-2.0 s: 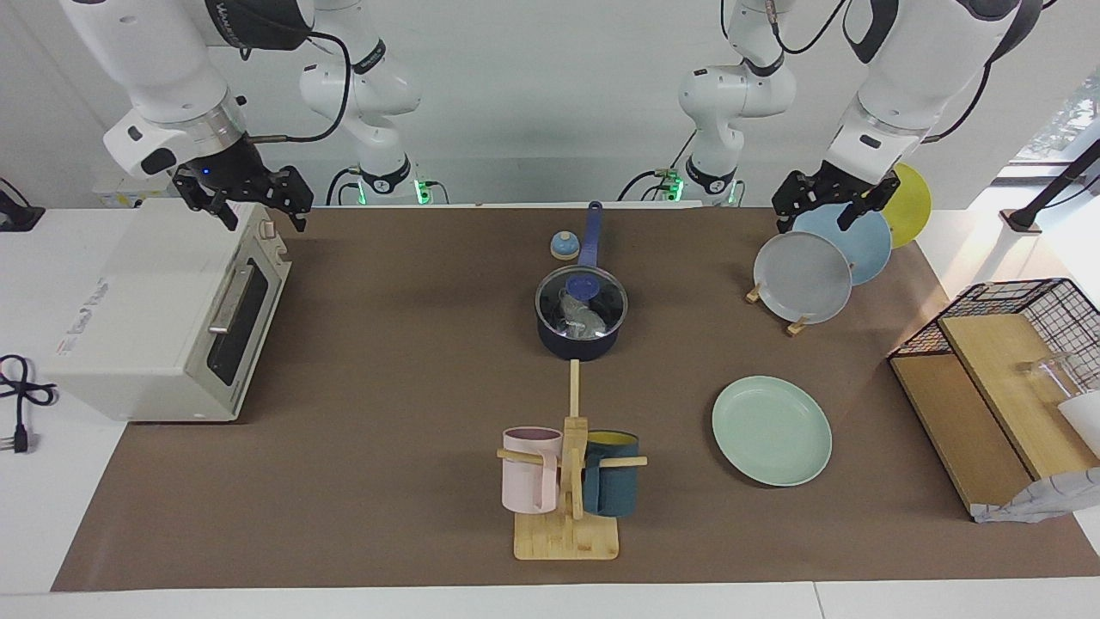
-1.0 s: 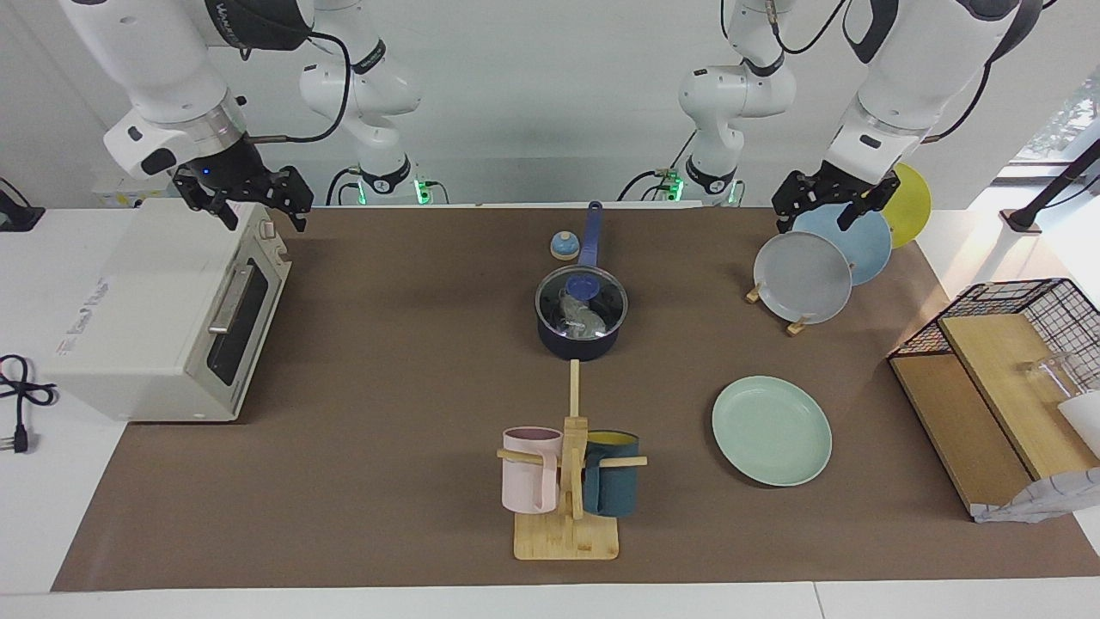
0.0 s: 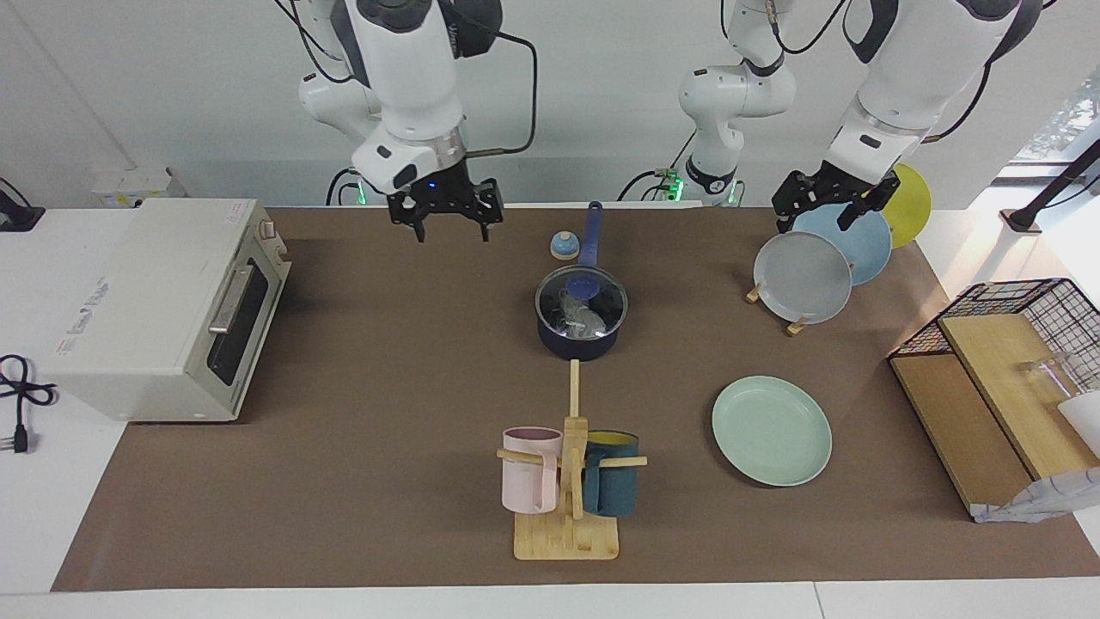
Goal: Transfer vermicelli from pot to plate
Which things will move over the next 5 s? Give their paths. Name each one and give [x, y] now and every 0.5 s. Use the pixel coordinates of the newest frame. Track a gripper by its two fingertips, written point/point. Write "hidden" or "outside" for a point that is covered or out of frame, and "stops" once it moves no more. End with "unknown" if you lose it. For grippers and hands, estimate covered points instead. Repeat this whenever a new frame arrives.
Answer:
glass pot lid with blue knob: [581, 303] [581, 303] [581, 303] [581, 303] [581, 303] [581, 303] [575, 304] [520, 321] [430, 344] [376, 357] [359, 366]
robot's right gripper: [427, 239]/[485, 239] [548, 267]/[601, 270] [564, 278]/[612, 280] [562, 281]/[609, 283] [565, 286]/[606, 287] [566, 288]/[598, 288] [561, 288]/[594, 288] [515, 294]/[552, 293] [438, 322]/[476, 319] [342, 342]/[380, 336] [338, 357]/[373, 350]

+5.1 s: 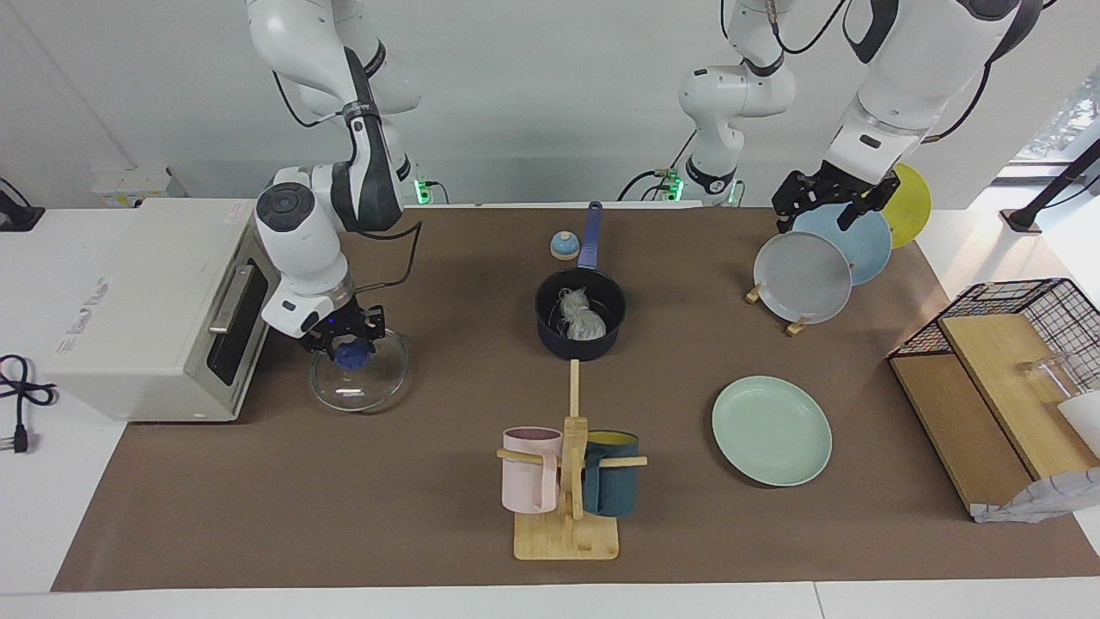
white vermicelli bundle: [583, 318] [583, 318] [583, 318] [583, 318] [583, 318] [583, 318] [583, 321] [589, 320] [631, 307] [741, 328] [772, 395]
robot's left gripper: [786, 228]/[842, 225] [785, 229]/[841, 226] [689, 245]/[746, 247] [577, 286]/[625, 290] [553, 298]/[598, 301] [554, 311]/[599, 313] [557, 320]/[592, 321] [579, 322]/[586, 322] [629, 279]/[636, 279] [759, 315]/[766, 314] [776, 387]/[783, 387]
robot's right gripper: [330, 356]/[365, 349] [332, 347]/[365, 341] [319, 346]/[369, 337] [269, 282]/[331, 274] [251, 216]/[315, 211] [239, 222]/[303, 219] stops

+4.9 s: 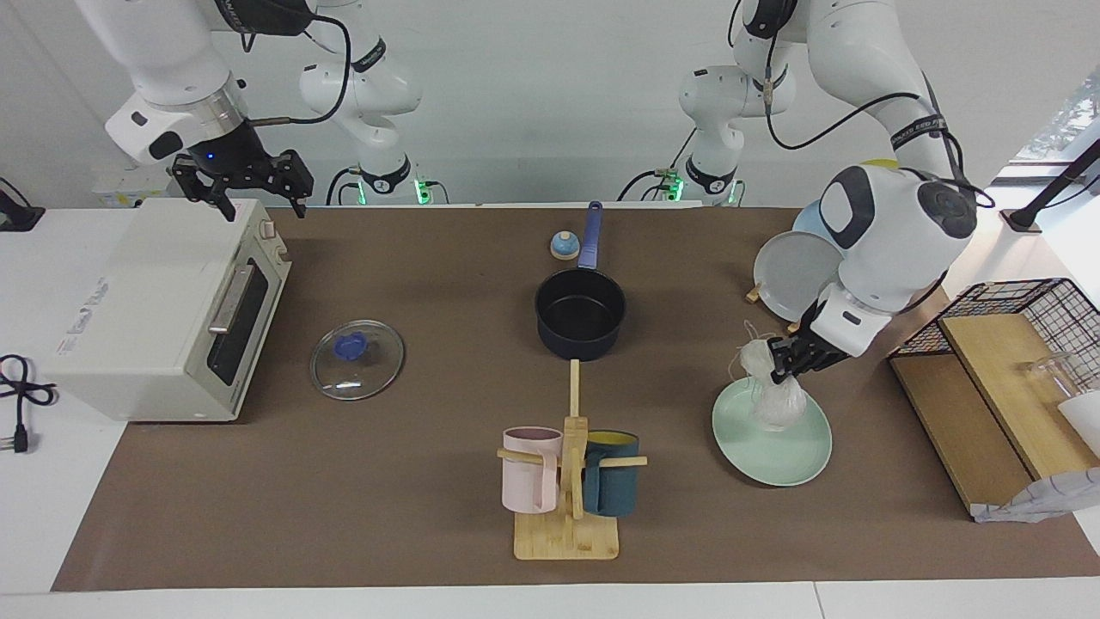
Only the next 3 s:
white vermicelli bundle: [772, 390] [775, 420] stops
robot's left gripper: [779, 380]/[786, 380] [783, 411]/[790, 411] [775, 415]/[797, 417] [785, 343]/[840, 346] [794, 253]/[851, 254] [786, 231]/[841, 231] [783, 229]/[839, 229]

